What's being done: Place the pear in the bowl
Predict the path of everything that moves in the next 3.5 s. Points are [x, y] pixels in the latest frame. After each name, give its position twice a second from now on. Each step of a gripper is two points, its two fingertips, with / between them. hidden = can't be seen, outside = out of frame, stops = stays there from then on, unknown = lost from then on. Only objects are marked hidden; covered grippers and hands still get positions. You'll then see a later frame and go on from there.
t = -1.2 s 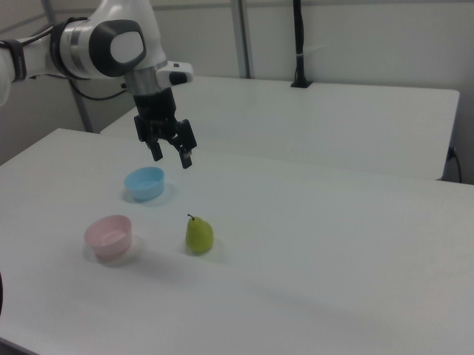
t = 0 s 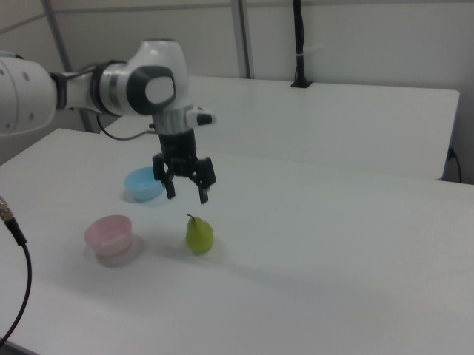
green pear: [199, 235] [199, 235] [197, 230] [184, 205] [127, 199] [107, 204] [109, 216] [110, 228]
gripper: [204, 203]/[174, 199] [212, 226]/[182, 223] [210, 233]/[189, 232] [197, 204]/[174, 202] [134, 191]/[111, 191] [119, 210]/[97, 211] [123, 219]/[93, 221] [130, 191]/[100, 190]

